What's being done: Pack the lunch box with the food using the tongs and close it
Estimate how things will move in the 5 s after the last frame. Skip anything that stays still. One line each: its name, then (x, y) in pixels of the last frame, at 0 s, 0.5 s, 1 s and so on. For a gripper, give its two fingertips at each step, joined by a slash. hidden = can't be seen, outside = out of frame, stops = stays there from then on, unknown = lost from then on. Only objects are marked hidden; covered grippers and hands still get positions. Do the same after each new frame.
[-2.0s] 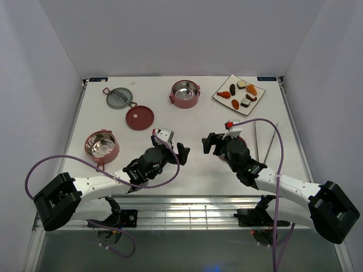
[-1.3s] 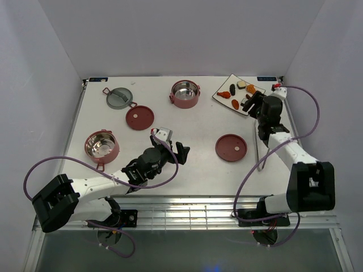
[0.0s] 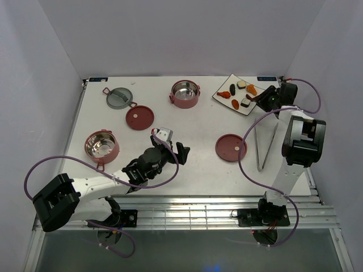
robot's left gripper: (172, 142)/(189, 147) (172, 142)/(189, 147) (172, 141)/(189, 147) (172, 141)/(189, 147) (173, 141)/(189, 147) (173, 141)/(189, 147) (173, 141)/(189, 147) (173, 142)/(189, 147) (176, 137)/(191, 139) (175, 135)/(190, 136) (175, 140)/(189, 142)
robot's right gripper: (253, 99)/(256, 103) (246, 101)/(251, 106) (244, 105)/(249, 109) (242, 112)/(246, 118) (246, 111)/(250, 118) (246, 112)/(249, 118) (246, 111)/(248, 115) (246, 115)/(247, 118) (240, 117)/(242, 119) (234, 125)/(234, 125) (251, 89)/(259, 96)

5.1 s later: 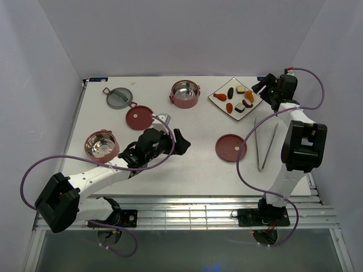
white square plate with food: (235, 99) (235, 99) (235, 99) (235, 99) (233, 98) (230, 101) (226, 106) (223, 110) (219, 113) (209, 119) (200, 123)
red toy chicken drumstick: (221, 97) (221, 97) (221, 97) (221, 97) (218, 95) (216, 96) (212, 101) (208, 106) (203, 111) (193, 120) (185, 126)
robot's left gripper: (175, 141)/(189, 143) (173, 147)/(187, 150) (172, 146)/(186, 149) (171, 146)/(185, 149) (170, 145)/(185, 148) (170, 145)/(185, 148) (171, 143)/(186, 145) (192, 133)/(205, 135) (188, 129)/(200, 129) (171, 128)/(184, 126) (165, 132)/(178, 131)
robot's right gripper: (252, 88)/(261, 95) (255, 99)/(263, 108) (260, 98)/(265, 106) (260, 98)/(262, 102) (258, 96)/(258, 97) (253, 107)/(253, 108) (250, 113)/(250, 113) (248, 114)/(249, 115) (244, 114)/(245, 115) (234, 116)/(234, 117) (224, 114)/(224, 114)

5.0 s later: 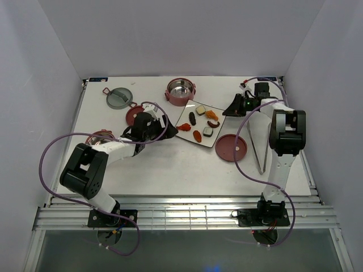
white square plate with food: (200, 124) (184, 135) (184, 137) stops
metal tongs: (260, 148) (260, 148) (260, 148) (260, 148) (260, 148) (260, 148) (229, 139) (209, 136) (198, 138) (196, 141) (195, 143)
red toy chicken drumstick: (184, 127) (169, 140) (169, 142) (169, 143) (168, 144) (168, 144) (168, 144) hidden hidden hidden hidden
robot's left gripper: (165, 133)/(177, 131) (159, 128)/(173, 126) (156, 130)/(170, 127) (168, 136)/(184, 136) (163, 138)/(178, 139) (165, 138)/(180, 141) (162, 135)/(177, 138) (168, 141)/(178, 152) (184, 147)/(188, 160) (192, 148)/(193, 158) (195, 154)/(195, 158)
robot's right gripper: (223, 114)/(223, 114) (207, 124)/(208, 124) (206, 125)/(212, 127) (231, 116)/(240, 117) (246, 133)/(256, 134) (252, 139)/(253, 139) (228, 124)/(228, 124) (199, 127)/(199, 127) (195, 132)/(195, 132) (193, 138)/(193, 138) (192, 137)/(192, 137)

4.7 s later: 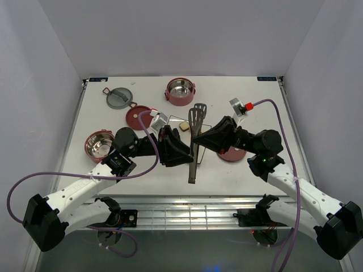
metal tongs: (195, 142) (195, 144) (172, 148) (149, 151) (139, 156) (142, 159) stops
robot's left gripper: (194, 152)/(194, 159) (197, 155)/(197, 157) (193, 149)/(193, 149) (155, 152)/(155, 152) (145, 159)/(145, 159) (144, 161)/(148, 161) (133, 155)/(151, 154) (135, 163)/(153, 160) (137, 162)/(153, 160) stops
robot's right gripper: (193, 138)/(193, 137) (192, 139)/(192, 138) (196, 141)/(200, 131) (212, 151)/(221, 138) (216, 157)/(226, 143) (218, 158)/(229, 144) (219, 158)/(230, 143) (219, 158)/(230, 144) (219, 158)/(230, 143) (222, 158)/(234, 143) (222, 158)/(234, 143)

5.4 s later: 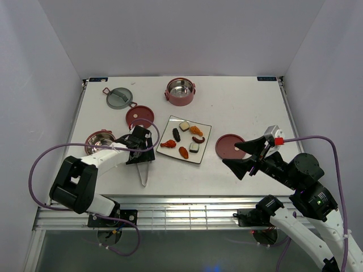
metal tongs: (143, 158) (142, 158) (140, 153) (139, 148) (140, 157) (142, 161) (143, 161) (143, 162) (142, 161) (139, 140) (153, 137)
robot's left gripper: (135, 161)/(150, 159) (135, 160)/(149, 158) (136, 146)/(149, 144) (133, 151)/(146, 150) (136, 162)/(148, 160) (135, 164)/(150, 162) (136, 166)/(152, 163) (136, 169)/(152, 165) (137, 169)/(148, 166) (137, 146)/(149, 144) (148, 141)/(157, 141)

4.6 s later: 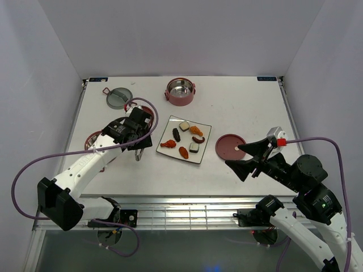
metal tongs: (139, 136) (155, 137) (172, 138) (175, 138) (164, 146) (165, 150) (166, 152) (163, 150) (161, 152) stops
red toy chicken drumstick: (168, 144) (168, 144) (168, 144) hidden (168, 144) (174, 147) (177, 149) (174, 147) (172, 146) (171, 145) (170, 144)
robot's left gripper: (138, 146)/(148, 144) (152, 140)/(161, 141) (164, 137)/(175, 138) (168, 139)/(179, 140) (156, 146)/(168, 149) (154, 154)/(167, 158) (155, 153)/(168, 159) (152, 151)/(165, 156) (154, 153)/(166, 159) (152, 156)/(164, 161) (151, 154)/(162, 159)
robot's right gripper: (225, 159)/(237, 145) (221, 162)/(234, 148) stops

